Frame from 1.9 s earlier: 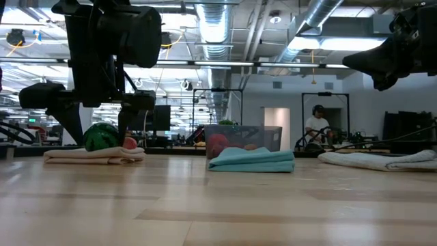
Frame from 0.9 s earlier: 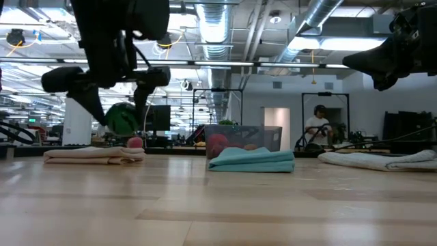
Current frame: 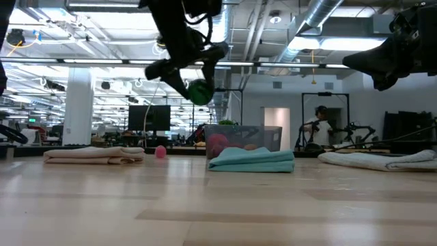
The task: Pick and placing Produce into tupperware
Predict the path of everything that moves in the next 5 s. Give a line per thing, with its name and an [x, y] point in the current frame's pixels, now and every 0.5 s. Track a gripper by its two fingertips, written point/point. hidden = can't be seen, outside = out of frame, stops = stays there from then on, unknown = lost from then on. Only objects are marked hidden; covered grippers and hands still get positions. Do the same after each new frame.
green toy watermelon: [201, 92] [217, 100] [221, 122] [222, 135] stops
small pink toy fruit: [160, 152] [160, 152] [160, 152] [160, 152] [160, 152] [160, 152] [160, 152] [160, 152] [160, 152] [164, 147] [183, 119]
robot's left gripper: [187, 99]/[209, 95] [212, 112]/[230, 103] [208, 115]/[232, 104] [186, 117]/[211, 112] [161, 122]/[189, 122] [148, 135]/[177, 136] [146, 147]/[175, 146] [146, 156]/[172, 156] [152, 156]/[168, 156] [158, 156]/[162, 156] [179, 125]/[184, 125]

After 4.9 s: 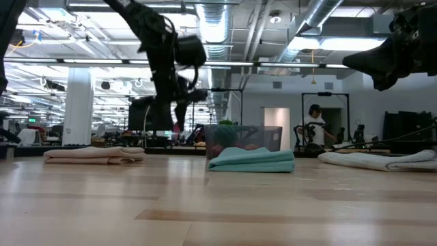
small pink toy fruit: [176, 127] [209, 88] [231, 64] [237, 67] [243, 86] [243, 99] [255, 137] [261, 147] stops
robot's left gripper: [173, 134]/[179, 134] [207, 94]/[212, 93] [238, 64]/[241, 61] [236, 66]/[240, 63] [246, 90]/[250, 88] [244, 106]/[249, 102] [242, 108]/[259, 93] [258, 45]/[265, 29] outside outside [133, 19]/[133, 19]

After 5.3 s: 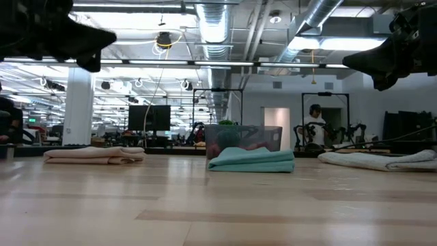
robot's left gripper: [117, 35]/[117, 35] [110, 53]/[110, 53] [108, 55]/[108, 55] [109, 59]/[109, 59] stops

